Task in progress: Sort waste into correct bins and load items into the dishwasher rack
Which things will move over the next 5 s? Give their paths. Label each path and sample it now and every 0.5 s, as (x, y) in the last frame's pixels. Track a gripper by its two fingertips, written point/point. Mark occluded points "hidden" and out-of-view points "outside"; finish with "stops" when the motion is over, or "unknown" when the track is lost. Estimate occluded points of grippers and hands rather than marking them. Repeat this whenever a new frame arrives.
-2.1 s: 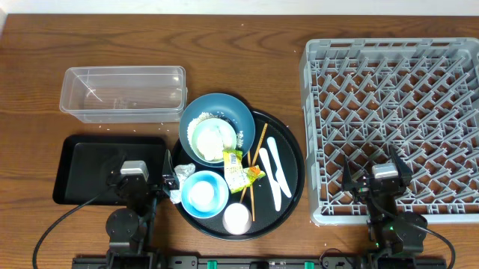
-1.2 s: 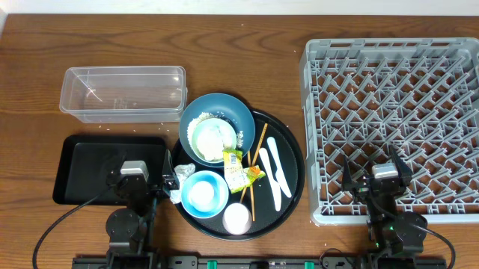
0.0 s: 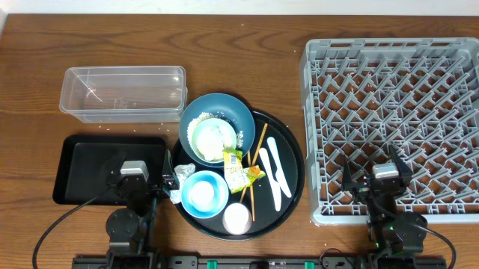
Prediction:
white crumpled napkin: (212, 141) (212, 141) (212, 141) (212, 141) (212, 141) (212, 141) (212, 142) (213, 141) (213, 123) hidden (159, 102)
robot's left gripper: (129, 155)/(168, 153) (131, 161)/(168, 157) (128, 149)/(167, 144) (138, 144)/(178, 139) (150, 131)/(187, 126) (196, 133)/(227, 134) (205, 142)/(228, 143) (216, 144)/(217, 144) (208, 128)/(209, 128) (158, 83)/(158, 83) (141, 93)/(167, 89)
robot's right gripper: (344, 156)/(387, 149) (348, 153)/(389, 150) (354, 143)/(397, 141) (352, 134)/(394, 133) (349, 141)/(390, 140) stops

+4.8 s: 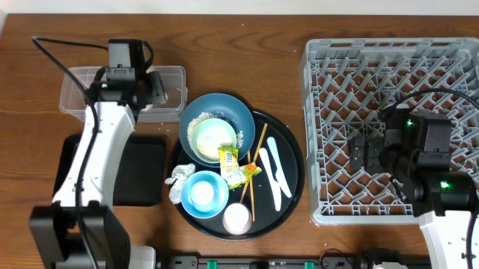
white crumpled napkin: (152, 101) (168, 104) (168, 104) (168, 104) (168, 104) (168, 104) (168, 104) (168, 104) (167, 104) (166, 105) hidden
yellow snack wrapper: (237, 170) (237, 170) (237, 170) (237, 170) (237, 170) (236, 166) (215, 138) (161, 86) (153, 95) (151, 86) (144, 91)
robot's left gripper: (136, 90)/(156, 86) (180, 121)/(204, 118) (218, 162)/(245, 164) (222, 162)/(242, 164) (225, 163)/(237, 164) (231, 160)/(232, 160) (216, 125)/(217, 125) (146, 79)/(147, 79) (132, 89)/(150, 83) (137, 98)/(162, 91) (217, 125)/(240, 127)

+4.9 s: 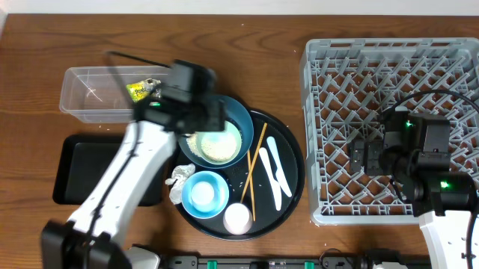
mint green bowl: (219, 141) (219, 141) (219, 141) (219, 141) (219, 141) (219, 141) (219, 140) (218, 138) (196, 135) (169, 139) (150, 149)
portion of white rice: (219, 145) (219, 145) (219, 145) (219, 145) (219, 145) (219, 145) hidden hidden hidden (166, 146) (148, 156)
robot's left gripper: (206, 117)/(229, 118) (228, 138)/(245, 140) (235, 141)/(250, 143) (231, 142)/(243, 144) (236, 143)/(241, 143) (233, 142)/(241, 144) (233, 146)/(239, 148) (232, 144)/(233, 144) (221, 136)/(222, 136) (192, 133)/(193, 133) (164, 138)/(165, 138)

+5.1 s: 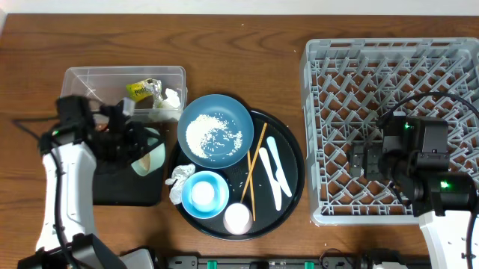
mint green bowl: (146, 152) (134, 147) (133, 146) (132, 145) (132, 144) (131, 143) (130, 144) (128, 143) (125, 142) (162, 126) (234, 146)
portion of white rice: (143, 158) hidden hidden hidden (131, 177) stops
robot's left gripper: (160, 140)/(161, 139) (138, 134)/(138, 134) (132, 129)/(132, 129) (132, 131)/(132, 130) (129, 130)/(129, 129) (127, 129)/(127, 128) (127, 129)/(127, 129) (126, 129)/(126, 128) (128, 127)/(128, 126) (185, 116)/(185, 116) (267, 145)/(268, 145)

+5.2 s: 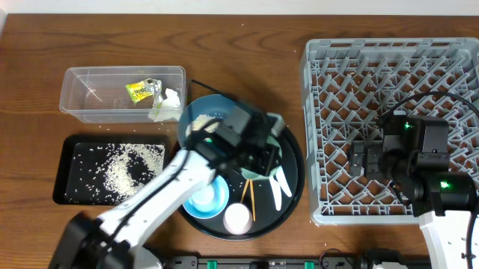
mint green bowl: (262, 155) (270, 170) (280, 178) (282, 180) (282, 180) (282, 166) (283, 143) (284, 120) (360, 72) (433, 53) hidden
robot's left gripper: (282, 163)/(283, 163) (286, 173)/(293, 176) (245, 152)/(255, 153) (127, 155)/(147, 143) (113, 164)/(133, 147) stops
robot's right gripper: (348, 152)/(388, 151) (348, 152)/(388, 151) (344, 149)/(383, 148) (313, 153)/(346, 140) (274, 173)/(296, 152) (280, 170)/(295, 154) (287, 165)/(287, 165) (296, 111)/(296, 111) (401, 64)/(401, 64) (475, 57)/(475, 57) outside

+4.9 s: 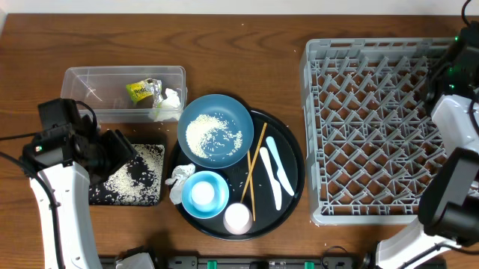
mint green bowl: hidden hidden (458, 61) (452, 65) (449, 68) stops
robot's right gripper: outside outside outside (433, 66)/(459, 64) (404, 74)/(434, 73) (314, 105)/(338, 96) (249, 182)/(267, 160) (230, 225)/(242, 196) (229, 226)/(243, 199) (234, 223)/(245, 204) (238, 220)/(250, 202)

